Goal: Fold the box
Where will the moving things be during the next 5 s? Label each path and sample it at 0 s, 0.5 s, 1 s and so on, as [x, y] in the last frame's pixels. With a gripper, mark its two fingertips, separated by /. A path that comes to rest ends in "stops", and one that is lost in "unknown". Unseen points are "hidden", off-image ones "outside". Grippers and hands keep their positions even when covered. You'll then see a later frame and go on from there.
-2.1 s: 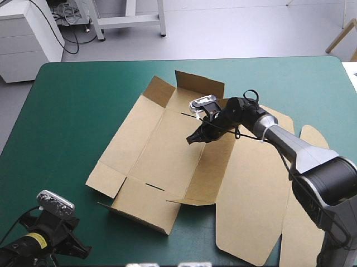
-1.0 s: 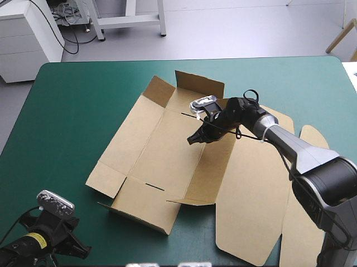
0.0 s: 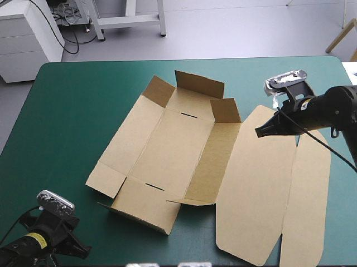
brown cardboard box: [212, 168] [212, 168] [212, 168] [212, 168] [212, 168] [212, 168] [212, 168] [212, 168] [211, 166] [200, 167] [182, 173]
right gripper: [262, 132]/[263, 129] [261, 130]/[262, 126] [261, 128]/[262, 123] [264, 128]/[261, 117] [262, 124]/[255, 109] [251, 112]/[245, 98] [238, 103]/[231, 91] [230, 116]/[226, 105] [224, 120]/[226, 111] [213, 123]/[215, 117] [191, 130]/[192, 125]

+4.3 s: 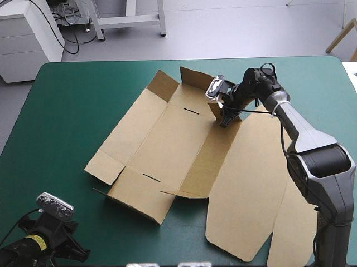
brown cardboard box: [209, 164] [191, 170] [173, 176] [159, 182] [157, 184] [155, 186] stops
left gripper: [72, 231]/[75, 235] [72, 230]/[75, 233] [72, 228]/[76, 231] [72, 226]/[75, 229] [69, 222]/[72, 225] [65, 218]/[69, 222] [64, 216]/[67, 220] [64, 217]/[67, 221] [64, 217]/[67, 221] [68, 211]/[71, 215] [79, 195]/[81, 199]
right gripper: [224, 119]/[226, 113] [202, 127]/[203, 121] [180, 134]/[181, 128] [163, 140]/[163, 134] [161, 140]/[161, 134] [159, 140]/[159, 134] [167, 134]/[168, 122] [187, 120]/[190, 97] [253, 111]/[254, 100] [292, 120]/[292, 115] [295, 152]/[295, 147]

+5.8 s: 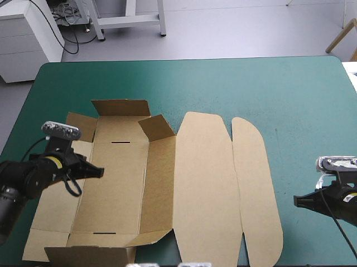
left gripper: [96, 170]/[98, 174] [37, 132]/[38, 136] [18, 160]/[18, 165] [27, 176]/[28, 182] [30, 181]/[34, 188] [35, 185]/[40, 193] [55, 191]/[54, 198] [70, 196]/[65, 201] [70, 194]/[66, 200] [69, 193]/[67, 198] [74, 182]/[72, 186]

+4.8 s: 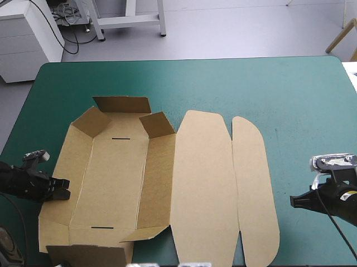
brown cardboard box: [156, 185] [164, 179] [174, 174] [207, 190] [212, 190] [215, 190] [215, 190] [215, 190] [214, 190] stops
left gripper: [69, 192]/[68, 197] [83, 159]/[80, 163] [109, 125]/[105, 120] [159, 125]/[158, 120] [175, 131]/[175, 125] [183, 137]/[183, 131] [183, 140]/[183, 133] [183, 140]/[183, 133] [184, 137]/[184, 130] [185, 135]/[185, 128] [186, 134]/[186, 128]
right gripper: [296, 204]/[296, 198] [296, 204]/[296, 198] [295, 205]/[295, 200] [295, 206]/[295, 201] [295, 207]/[295, 201] [295, 207]/[295, 201] [291, 204]/[292, 194] [289, 201]/[287, 185] [296, 165]/[292, 148] [299, 141]/[294, 126] [294, 143]/[289, 129]

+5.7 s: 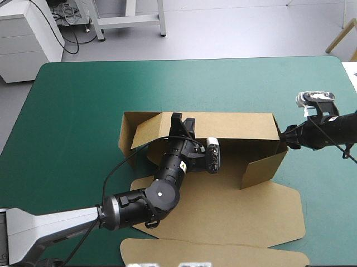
brown cardboard box: [211, 189] [210, 190] [210, 190] [210, 190] [210, 189] [210, 189] [211, 188] [213, 186] [214, 184] [217, 181] [221, 178]
left gripper: [187, 133]/[187, 127] [188, 136]/[188, 130] [189, 137]/[189, 130] [189, 137]/[189, 130] [188, 137]/[188, 130] [188, 136]/[188, 130] [187, 136]/[187, 129] [185, 135]/[185, 128] [177, 132]/[181, 128] [147, 123]/[163, 130] [116, 114]/[146, 131]
right gripper: [288, 145]/[282, 134] [279, 172]/[272, 161] [277, 181]/[267, 168] [273, 175]/[263, 160] [269, 171]/[263, 155] [267, 170]/[261, 151] [266, 168]/[262, 147] [260, 161]/[258, 142] [257, 154]/[257, 140] [255, 138]/[257, 127] [253, 122]/[257, 115]

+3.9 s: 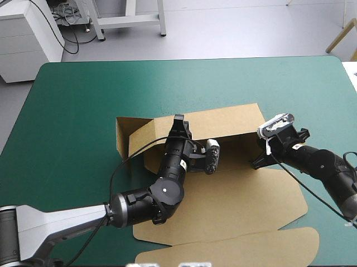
brown cardboard box: [213, 185] [216, 182] [220, 179] [223, 176] [219, 175] [216, 173] [213, 172] [213, 172] [214, 173] [223, 176] [225, 162]
left gripper: [185, 135]/[185, 128] [154, 125]/[167, 129] [123, 116]/[150, 131] [92, 107]/[133, 132] [81, 120]/[106, 137] [70, 132]/[80, 142] [63, 141]/[64, 146] [65, 144]/[66, 148] [66, 144]/[66, 148] [66, 143]/[66, 148] [71, 138]/[74, 143]
right gripper: [257, 158]/[257, 142] [255, 142]/[257, 130] [254, 126]/[257, 118] [252, 110]/[257, 105] [254, 103]/[257, 95] [256, 97]/[257, 86] [256, 98]/[258, 87] [250, 115]/[261, 109] [252, 120]/[259, 117] [254, 121]/[259, 118] [265, 106]/[270, 103]

